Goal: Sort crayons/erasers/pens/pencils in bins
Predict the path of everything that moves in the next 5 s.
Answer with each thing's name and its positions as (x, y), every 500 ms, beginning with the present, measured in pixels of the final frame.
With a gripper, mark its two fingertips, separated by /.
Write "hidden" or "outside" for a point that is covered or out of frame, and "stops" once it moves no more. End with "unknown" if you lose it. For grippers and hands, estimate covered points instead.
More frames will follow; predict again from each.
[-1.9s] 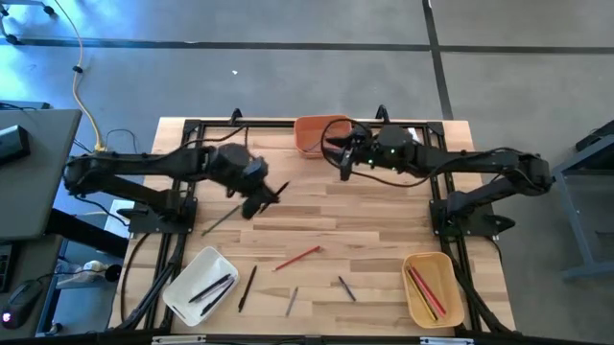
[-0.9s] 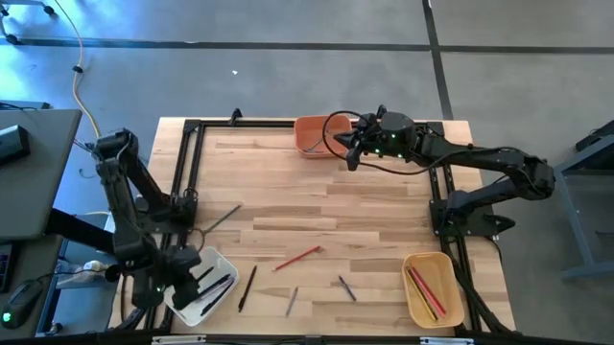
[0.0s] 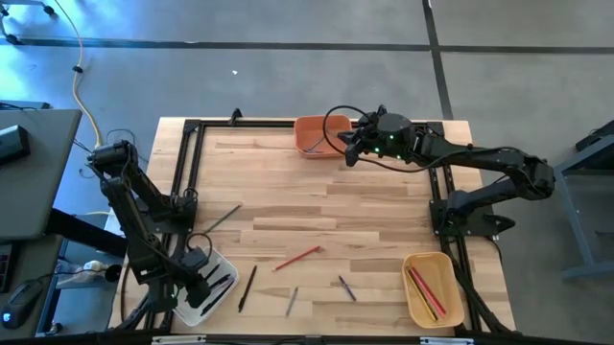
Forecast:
white bin: (201, 286) (200, 272) stops
robot's left gripper: (206, 283)/(206, 285) (203, 278)/(204, 279) (201, 278)/(205, 283) (208, 272)/(208, 274) (227, 217)/(227, 217) (249, 207)/(249, 207) (261, 210)/(261, 210) (268, 200)/(268, 200) stops
robot's right gripper: (338, 135)/(338, 135) (338, 135)/(338, 135) (338, 135)/(338, 135) (337, 136)/(337, 136) (344, 142)/(344, 142) (344, 149)/(344, 149) (345, 194)/(345, 194) (354, 265)/(354, 264) (342, 298)/(349, 292) (340, 290)/(348, 285) (343, 286)/(344, 285)

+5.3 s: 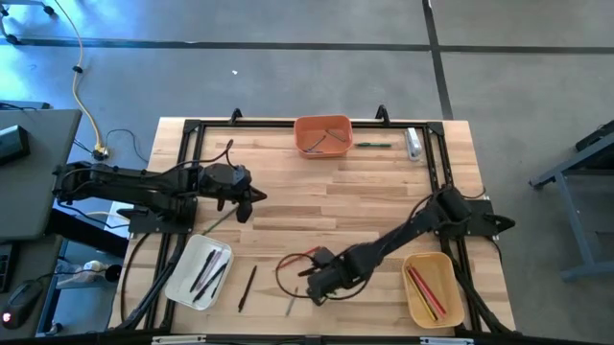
green pencil: (222, 219) (222, 219) (222, 219) (222, 219) (222, 219) (222, 219) (222, 219) (222, 219) (222, 219) (234, 213) (255, 201)
robot's left gripper: (267, 197)/(267, 197) (266, 190)/(266, 190) (267, 184)/(267, 184) (265, 181)/(265, 181) (266, 185)/(266, 185) (254, 190)/(254, 190) (244, 196)/(247, 198) (237, 199)/(243, 205) (240, 205)/(241, 208) (241, 202)/(241, 202) (262, 185)/(262, 185)
robot's right gripper: (325, 283)/(326, 282) (326, 210)/(327, 210) (327, 127)/(327, 126) (328, 139)/(329, 138) (327, 140)/(330, 136) (317, 117)/(317, 117) (327, 130)/(327, 130) (328, 128)/(328, 128) (327, 130)/(327, 130) (328, 130)/(328, 130) (329, 149)/(329, 149)

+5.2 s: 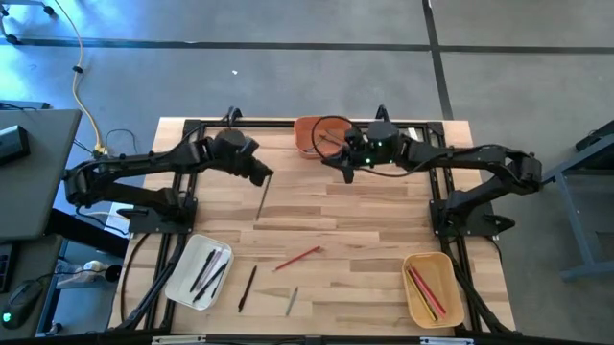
green pencil: (264, 196) (283, 188) (302, 179) (311, 175) (314, 174) (321, 175) (378, 227) (413, 277) (423, 288) (427, 293) (428, 292)
robot's left gripper: (272, 173)/(272, 173) (289, 148)/(289, 148) (302, 147)/(302, 147) (313, 145)/(313, 145) (313, 144)/(313, 144) (300, 129)/(300, 131) (287, 138)/(287, 139) (286, 146)/(286, 146) (286, 146)/(286, 146) (287, 150)/(287, 150) (288, 153)/(288, 153)
robot's right gripper: (322, 161)/(322, 161) (314, 165)/(315, 164) (308, 165)/(311, 162) (308, 165)/(310, 162) (309, 164)/(309, 164) (312, 166)/(312, 166) (370, 209)/(370, 209) (413, 265)/(413, 265) (421, 277)/(422, 277) (423, 278)/(424, 278) (426, 283)/(432, 278)

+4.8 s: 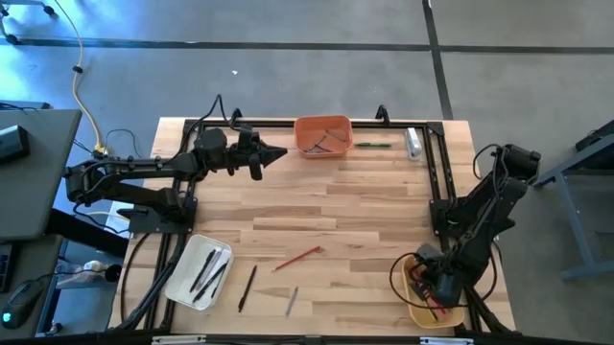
black pen: (248, 288) (248, 288) (248, 288) (248, 288) (248, 288) (248, 289) (250, 290) (252, 291) (254, 287) (215, 277) (215, 278)
robot's left gripper: (288, 150)/(288, 150) (288, 167)/(288, 167) (283, 204)/(283, 204) (271, 241)/(271, 241) (264, 279)/(267, 281) (250, 280)/(257, 285) (249, 281)/(253, 283) (255, 285)/(256, 285) (260, 279)/(260, 279) (221, 253)/(221, 253) (216, 259)/(217, 260)
robot's right gripper: (425, 281)/(428, 279) (430, 275)/(433, 272) (409, 228)/(409, 228) (377, 211)/(377, 211) (372, 215)/(372, 215) (370, 211)/(370, 211) (369, 208)/(369, 208) stops

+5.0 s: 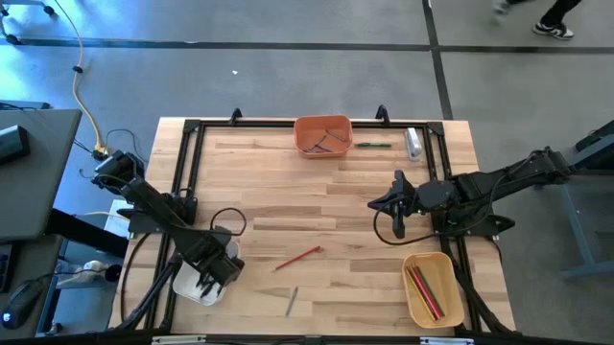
red pencil: (296, 259) (296, 259) (296, 259) (296, 259) (296, 259) (296, 259) (296, 259) (305, 255) (313, 252) (342, 259) (401, 280)
robot's left gripper: (216, 259)/(217, 260) (215, 260)/(221, 263) (249, 249)/(249, 249) (271, 229)/(271, 229) (262, 222)/(262, 222) (256, 215)/(256, 215) (256, 215)/(256, 215) (256, 215)/(256, 215) (256, 214)/(256, 214) (256, 210)/(256, 210) (257, 205)/(257, 205)
robot's right gripper: (367, 205)/(367, 205) (367, 205)/(367, 205) (348, 213)/(348, 213) (321, 230)/(321, 230) (309, 244)/(309, 244) (316, 249)/(316, 246) (314, 253)/(313, 246) (319, 252)/(318, 249) (325, 253)/(325, 253) (355, 262)/(355, 262) (410, 299)/(411, 299)

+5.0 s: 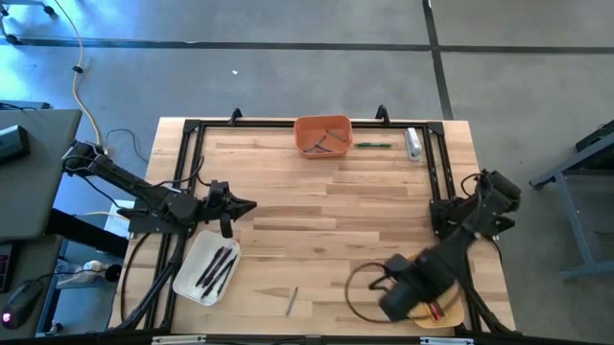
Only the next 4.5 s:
red pencil: (401, 280) (414, 285) (422, 288) (421, 288) hidden (422, 290) stops
robot's left gripper: (257, 205)/(257, 205) (259, 201)/(259, 201) (260, 201)/(260, 201) (260, 202)/(260, 202) (259, 216)/(259, 216) (251, 239)/(251, 239) (265, 251)/(265, 251) (278, 286)/(278, 286) (284, 307)/(289, 312) (284, 311)/(292, 316)
robot's right gripper: (410, 299)/(411, 299) (448, 315)/(448, 315) (433, 310)/(434, 310) (432, 315)/(440, 309) (366, 298)/(367, 297) (338, 272)/(338, 272) (332, 237)/(332, 237) (342, 215)/(342, 215) (345, 219)/(345, 219) (345, 220)/(345, 220)

